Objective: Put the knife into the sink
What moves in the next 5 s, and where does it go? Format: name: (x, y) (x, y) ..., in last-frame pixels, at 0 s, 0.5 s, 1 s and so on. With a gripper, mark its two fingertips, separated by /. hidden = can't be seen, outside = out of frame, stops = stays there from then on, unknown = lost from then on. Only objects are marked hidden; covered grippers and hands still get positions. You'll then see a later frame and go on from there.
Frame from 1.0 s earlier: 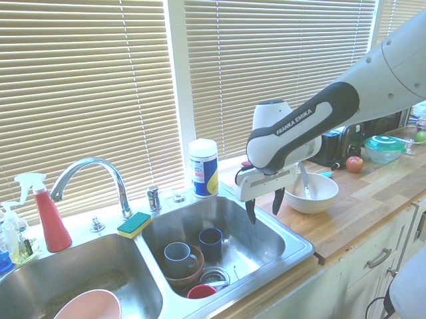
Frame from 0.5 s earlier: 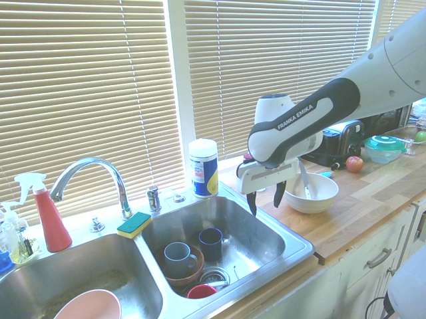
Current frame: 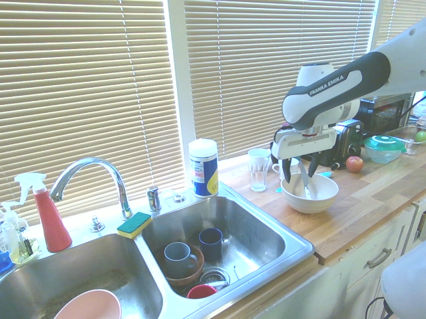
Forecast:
silver knife: (305, 183) (305, 183) (305, 183) (306, 184) (307, 184) (301, 173) (280, 166) (238, 198) (219, 232) (217, 248) (215, 265)
robot gripper: (288, 183)/(310, 177) (299, 200)/(320, 197) (301, 201)/(321, 199) (304, 201)/(319, 199) (307, 199)/(313, 198) (301, 185)/(307, 184) (280, 176)/(286, 174) (236, 206)/(242, 203) (219, 240)/(225, 237) (217, 257)/(223, 254) (216, 274)/(222, 272)

